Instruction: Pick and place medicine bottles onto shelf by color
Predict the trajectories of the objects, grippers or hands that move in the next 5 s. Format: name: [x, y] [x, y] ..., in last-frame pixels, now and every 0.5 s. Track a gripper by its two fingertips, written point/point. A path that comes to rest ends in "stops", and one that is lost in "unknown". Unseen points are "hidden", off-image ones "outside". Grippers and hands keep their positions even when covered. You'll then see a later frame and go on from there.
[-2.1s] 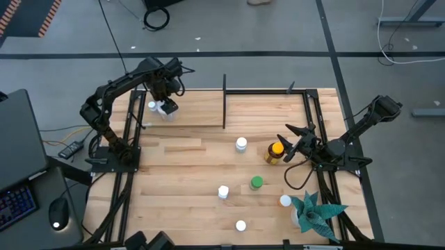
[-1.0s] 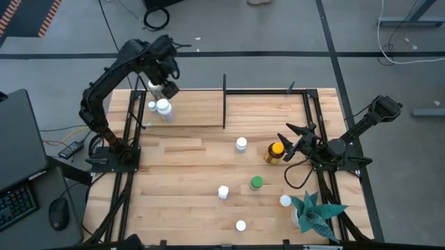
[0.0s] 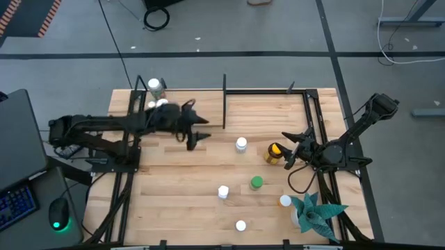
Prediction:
white bottle with pale blue label: [241, 145] [241, 145] [241, 145] [241, 145] [241, 145] [241, 145] [241, 145] [241, 145] [241, 144] [228, 144] [215, 130]
robot's left gripper: [209, 122]/[211, 135] [207, 122]/[210, 135] [203, 129]/[205, 140] [202, 134]/[203, 144] [202, 138]/[203, 148] [202, 140]/[203, 148] [202, 140]/[202, 148] [202, 141]/[202, 149] [201, 141]/[201, 149] [189, 139]/[189, 142] [186, 138]/[186, 141]
robot's right gripper: [276, 142]/[282, 132] [259, 136]/[266, 126] [242, 136]/[248, 126] [237, 142]/[243, 131] [239, 150]/[246, 138] [239, 148]/[247, 136] [238, 147]/[247, 136] [239, 146]/[248, 137] [239, 146]/[245, 140] [227, 147]/[231, 140] [211, 132]/[216, 124]

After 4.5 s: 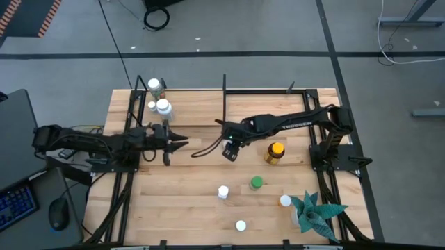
white bottle with pale blue label: [228, 144] [215, 130] [204, 118] [207, 114] [209, 114] [210, 115] [211, 115] [211, 115] [211, 115] [211, 115] hidden
robot's right gripper: [227, 147]/[231, 140] [211, 132]/[216, 124] [202, 116]/[206, 108] [206, 117]/[210, 109] [209, 119]/[214, 112] [210, 119]/[215, 111] [210, 119]/[214, 112] [209, 117]/[214, 109] [207, 117]/[213, 106] [198, 118]/[204, 107] [216, 149]/[221, 136]

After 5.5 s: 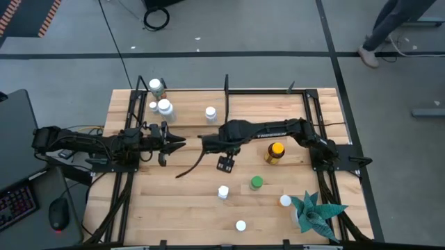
small square white bottle: [223, 192] [223, 192] hidden hidden hidden hidden hidden hidden hidden hidden [207, 153]
robot's left gripper: [186, 140]/[186, 143] [186, 138]/[185, 143] [185, 158]/[182, 165] [184, 162]/[181, 170] [184, 162]/[181, 170] [184, 162]/[181, 169] [184, 162]/[181, 169] [183, 160]/[180, 168] stops
robot's right gripper: [227, 162]/[232, 149] [221, 188]/[226, 174] [223, 200]/[226, 183] [222, 201]/[224, 182] [224, 200]/[226, 184] [221, 198]/[222, 187] [218, 195]/[219, 186] [208, 181]/[209, 173] [206, 163]/[206, 155] [206, 160]/[205, 151] [205, 159]/[205, 148]

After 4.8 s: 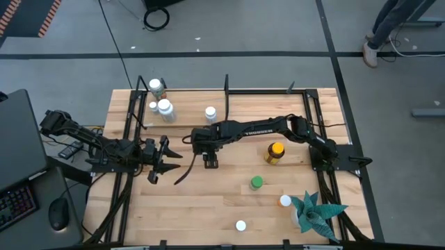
robot's left gripper: [183, 158]/[181, 166] [183, 155]/[181, 164] [186, 151]/[185, 161] [198, 138]/[201, 151] [206, 144]/[209, 156] [204, 142]/[208, 153] [205, 145]/[210, 156] [204, 147]/[209, 157] [205, 146]/[209, 153] [204, 145]/[207, 152] [197, 131]/[200, 138]
robot's right gripper: [205, 158]/[205, 148] [210, 158]/[211, 144] [224, 167]/[225, 154] [228, 143]/[234, 130] [236, 136]/[242, 124] [237, 136]/[242, 124] [238, 139]/[242, 127] [238, 139]/[243, 127] [238, 139]/[243, 127] [239, 139]/[244, 127] [242, 141]/[247, 130]

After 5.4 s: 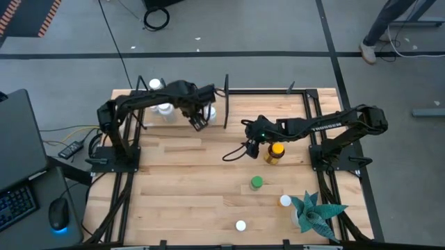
small square white bottle: hidden [204, 99] [208, 101] [209, 103] [208, 104] [204, 106] [199, 108] [197, 111] stops
robot's left gripper: [191, 114]/[196, 120] [196, 97]/[200, 103] [204, 96]/[206, 102] [204, 100]/[206, 107] [205, 100]/[207, 107] [200, 103]/[202, 110] [193, 104]/[196, 111] [191, 110]/[196, 116] [190, 108]/[195, 116] [188, 103]/[195, 113] [196, 97]/[202, 109]

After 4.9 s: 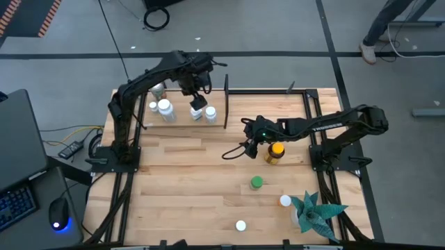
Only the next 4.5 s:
amber bottle with yellow cap: [275, 153] [275, 153] [275, 153] [275, 153] [275, 153] [275, 153] [271, 153] [254, 152] [237, 152] [227, 151]
robot's left gripper: [192, 94]/[199, 106] [219, 129]/[219, 145] [226, 146]/[226, 162] [228, 144]/[226, 159] [219, 144]/[217, 157] [209, 149]/[208, 161] [196, 151]/[196, 163] [185, 148]/[187, 159] [183, 146]/[186, 158] [176, 147]/[178, 160]
robot's right gripper: [239, 144]/[244, 132] [245, 138]/[252, 127] [252, 138]/[258, 127] [271, 149]/[278, 137] [274, 155]/[282, 143] [275, 157]/[281, 146] [274, 156]/[279, 147] [260, 154]/[264, 146] [241, 154]/[244, 145] [226, 151]/[227, 142]

